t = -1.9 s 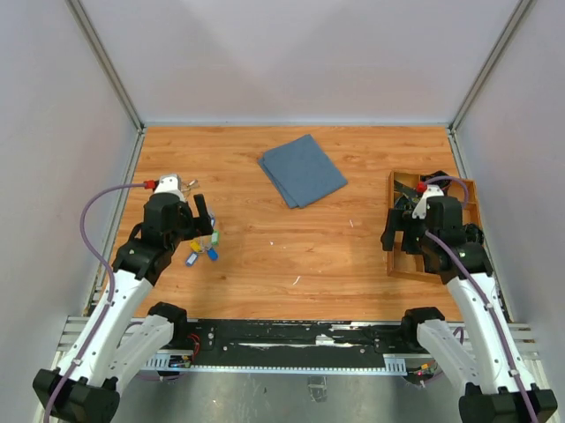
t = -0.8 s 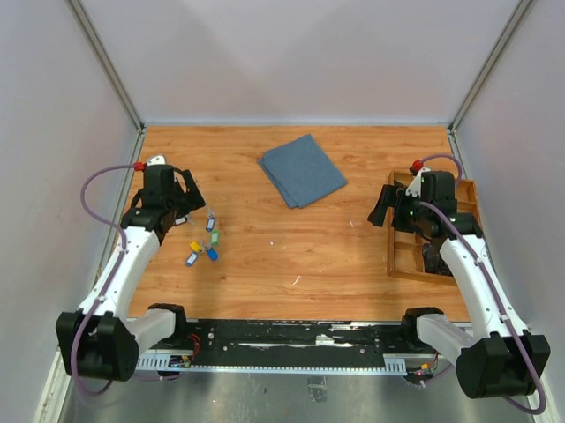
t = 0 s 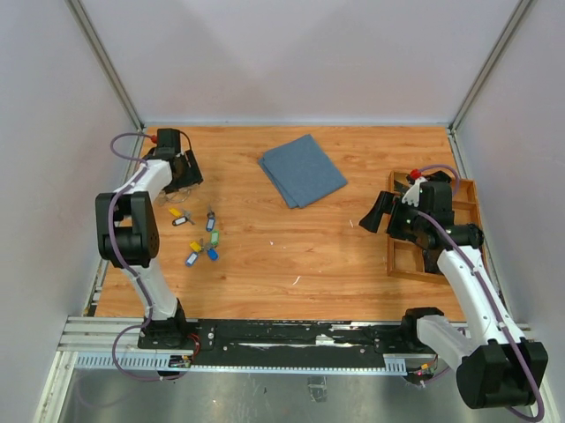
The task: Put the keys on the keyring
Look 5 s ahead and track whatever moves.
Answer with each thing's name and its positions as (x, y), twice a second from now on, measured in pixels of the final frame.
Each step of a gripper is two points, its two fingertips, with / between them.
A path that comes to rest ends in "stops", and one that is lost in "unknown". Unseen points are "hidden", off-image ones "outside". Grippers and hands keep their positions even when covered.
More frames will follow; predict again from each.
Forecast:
large metal keyring with clips: (179, 190) (179, 190) (180, 190) (196, 189) (263, 211) (280, 239) (290, 257) (290, 257) (290, 257) (289, 257) (294, 253)
robot's left gripper: (178, 190)/(197, 183) (180, 188)/(195, 183) (182, 190)/(196, 185) (209, 188)/(216, 186) (270, 217)/(277, 218) (288, 260)/(301, 264) (270, 216)/(298, 221) (234, 205)/(263, 206) (229, 213)/(258, 214) stops
robot's right gripper: (362, 222)/(388, 229) (360, 223)/(386, 230) (359, 223)/(384, 230) (358, 224)/(384, 231) (359, 226)/(385, 232) (363, 229)/(390, 236) (351, 242)/(379, 242) (305, 275)/(325, 268) (287, 278)/(298, 274) (291, 280)/(293, 280) (300, 267)/(300, 266)

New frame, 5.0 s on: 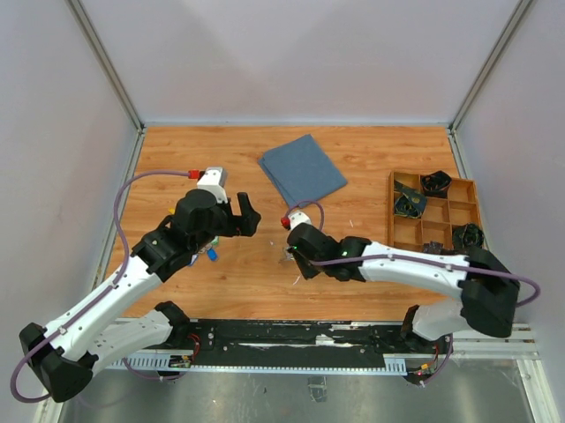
large metal keyring with clips: (295, 252) (310, 254) (312, 250) (297, 238) (293, 231) (294, 234) (297, 236) (295, 233) (297, 234) (297, 230) (295, 224)
robot's left gripper: (230, 213)/(259, 215) (246, 192)/(270, 203) (270, 197)/(285, 207) (283, 213)/(294, 219) (295, 218)/(301, 222) (298, 220)/(303, 222) (301, 221)/(303, 222) (300, 220)/(305, 222) (304, 220)/(304, 220) (302, 217)/(302, 217) (294, 208)/(294, 208)
robot's right gripper: (301, 265)/(301, 265) (319, 253)/(320, 252) (322, 233)/(322, 233) (312, 226)/(313, 226) (309, 226)/(310, 226) (308, 224)/(308, 223) (307, 223)/(307, 223) (306, 224)/(306, 224) (306, 224)/(306, 223) (318, 226)/(327, 207) (316, 213)/(329, 202)

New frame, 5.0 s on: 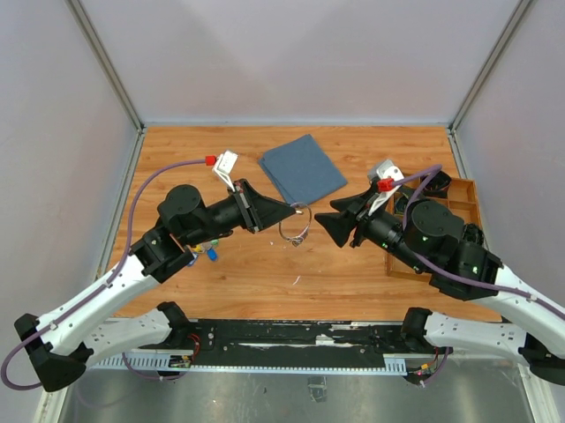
large metal keyring with clips: (295, 224) (291, 218) (291, 218) (291, 218) (291, 219) (292, 219) (292, 220) (292, 219) (282, 212) (300, 209) (327, 199)
robot's left gripper: (294, 208)/(294, 208) (287, 200)/(287, 200) (287, 201)/(287, 201) (287, 202)/(287, 202) (288, 203)/(288, 203) (288, 203)/(288, 203) (289, 204)/(289, 204) (289, 205)/(289, 205) (282, 203)/(286, 204) (256, 183)/(276, 195) (259, 187)/(285, 207)
robot's right gripper: (316, 213)/(329, 202) (303, 217)/(313, 202) (300, 218)/(307, 204) (293, 219)/(297, 209) (291, 217)/(295, 209) (289, 219)/(296, 203) (292, 214)/(296, 203) (290, 210)/(292, 207) (296, 206)/(297, 205) (308, 196)/(309, 196) (331, 188)/(332, 188)

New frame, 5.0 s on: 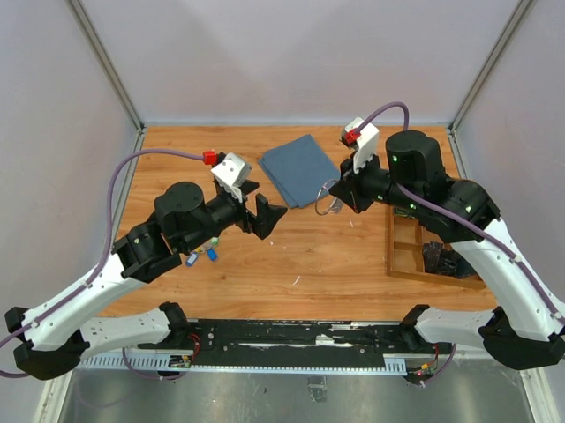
large metal keyring with clips: (328, 198) (316, 224) (321, 235) (314, 236) (319, 224) (322, 219) (323, 225) (321, 229) (321, 235) (327, 232) (319, 232)
robot's left gripper: (259, 185)/(286, 206) (244, 174)/(276, 194) (242, 179)/(274, 198) (248, 184)/(279, 202) (249, 186)/(280, 205) (253, 186)/(282, 205) (254, 187)/(283, 206) (253, 187)/(283, 206) (255, 187)/(284, 206) (264, 189)/(292, 209) (280, 195)/(306, 221)
robot's right gripper: (331, 189)/(331, 189) (324, 209)/(325, 209) (326, 222)/(327, 221) (326, 220)/(326, 220) (325, 213)/(325, 212) (327, 211)/(328, 211) (333, 217)/(333, 216) (325, 229)/(326, 229) (334, 226)/(335, 225) (331, 223)/(332, 223) (331, 219)/(331, 218)

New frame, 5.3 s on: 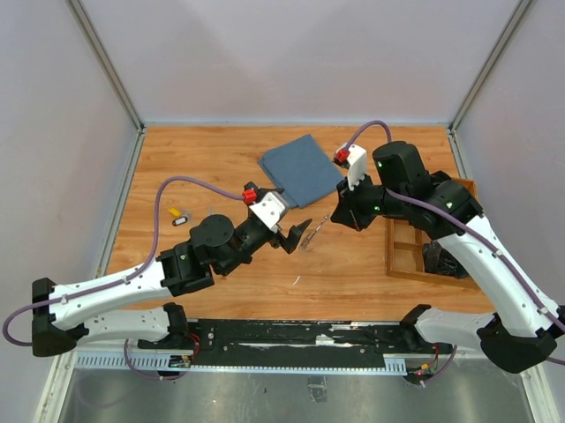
robot's left gripper: (285, 191)/(312, 218) (298, 194)/(323, 225) (309, 202)/(329, 231) (315, 206)/(329, 226) (320, 212)/(328, 226) (321, 214)/(326, 222) (325, 223)/(325, 223) (324, 223)/(324, 223) (319, 220)/(319, 220) stops
robot's right gripper: (332, 218)/(333, 217) (335, 215)/(335, 215) (333, 216)/(334, 216) (329, 219)/(330, 219) (326, 221)/(327, 221) (325, 222)/(325, 222) (324, 221)/(325, 221) (331, 215)/(339, 206) (334, 212)/(346, 202) (323, 219)/(328, 213) (322, 219)/(322, 218)

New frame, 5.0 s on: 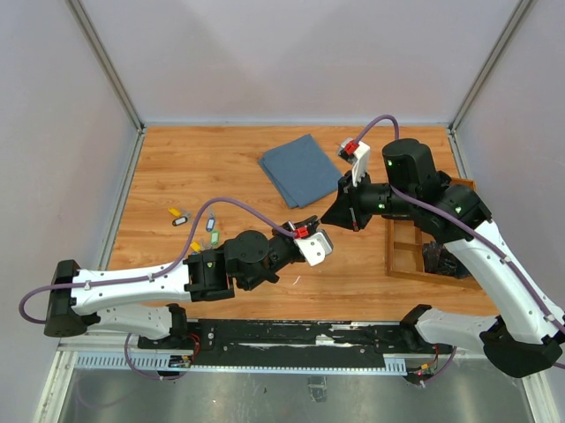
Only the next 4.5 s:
robot's right gripper: (322, 219)/(322, 218) (321, 217)/(321, 217) (320, 216)/(321, 216) (329, 212)/(337, 205) (326, 214)/(333, 208) (318, 221)/(323, 216) (316, 224)/(320, 220) (317, 222)/(318, 222) (316, 219)/(316, 219) (319, 217)/(320, 216)

